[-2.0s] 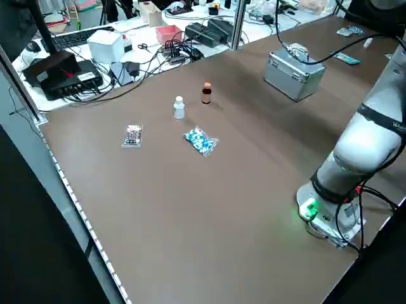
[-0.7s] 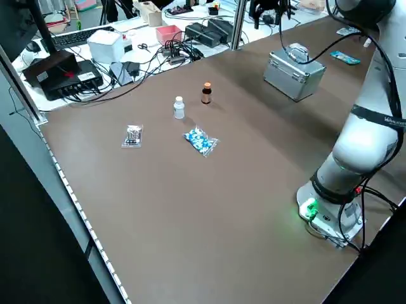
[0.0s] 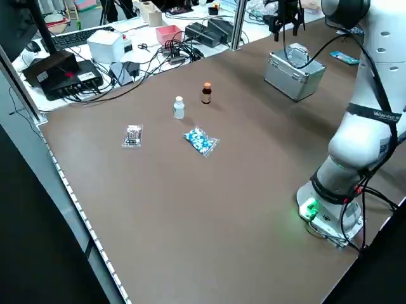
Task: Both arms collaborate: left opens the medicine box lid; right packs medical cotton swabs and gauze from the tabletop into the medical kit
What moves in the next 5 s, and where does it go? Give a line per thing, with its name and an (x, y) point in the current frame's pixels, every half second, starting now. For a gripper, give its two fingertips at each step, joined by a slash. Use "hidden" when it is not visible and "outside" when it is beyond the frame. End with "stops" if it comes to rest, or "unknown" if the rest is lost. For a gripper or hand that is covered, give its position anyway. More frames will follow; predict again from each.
left gripper: (277, 41)/(295, 35) (288, 46)/(304, 39) (297, 51)/(311, 43) (292, 55)/(304, 49) (296, 58)/(305, 52) (299, 59)/(306, 54) (299, 58)/(304, 54) stops

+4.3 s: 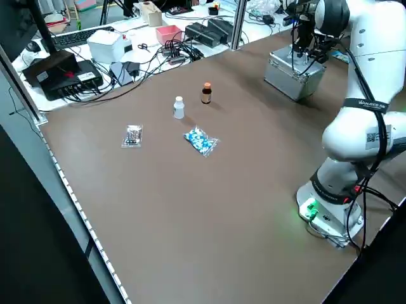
left gripper: (299, 57)/(302, 55) (299, 56)/(302, 54) (299, 55)/(301, 53) (298, 54)/(301, 52) (296, 53)/(299, 51) (294, 53)/(296, 51) (291, 53)/(294, 51) (288, 53)/(291, 52) (285, 54)/(287, 52) (281, 55)/(284, 53) (276, 56)/(281, 53)

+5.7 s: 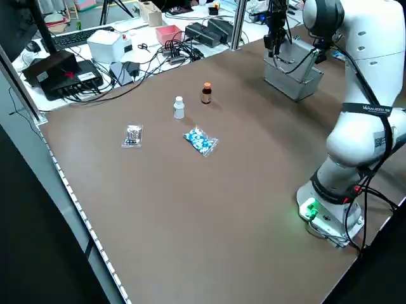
left gripper: (270, 57)/(277, 54) (259, 52)/(269, 47) (248, 47)/(261, 41) (243, 31)/(258, 26) (239, 14)/(256, 11) outside outside outside outside outside outside

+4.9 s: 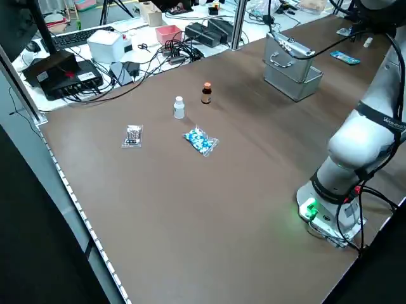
blue packet of cotton swabs: (345, 58) (345, 58) (345, 58) (345, 58) (345, 58) (344, 52) (344, 41) hidden hidden hidden hidden
right gripper: (352, 42)/(359, 40) (346, 50)/(354, 48) (343, 56)/(351, 53) (341, 60)/(349, 57) (341, 62)/(347, 59) (342, 55)/(346, 52) (341, 44)/(345, 42) (332, 43)/(336, 41) (317, 49)/(321, 47) (302, 54)/(306, 53) (295, 57)/(302, 57)

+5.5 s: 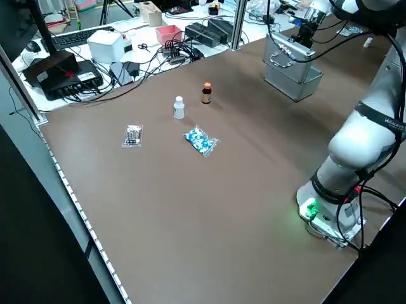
right gripper: (292, 58)/(303, 60) (296, 41)/(308, 43) (298, 32)/(310, 34) (298, 34)/(310, 35) (299, 36)/(309, 35) (296, 41)/(305, 40) (293, 47)/(302, 46) (290, 53)/(298, 53) (291, 52)/(297, 52) (293, 51)/(296, 51) (295, 49)/(298, 49)

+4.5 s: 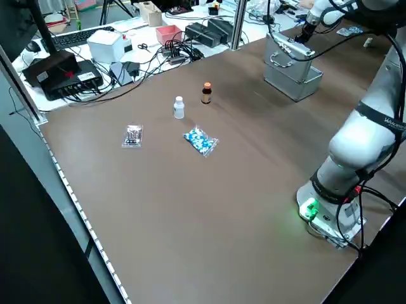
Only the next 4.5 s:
right gripper: (293, 51)/(296, 51) (295, 49)/(298, 49) (297, 47)/(301, 47) (299, 46)/(303, 46) (296, 48)/(307, 50) (296, 37)/(308, 39) (297, 28)/(309, 30) outside outside outside

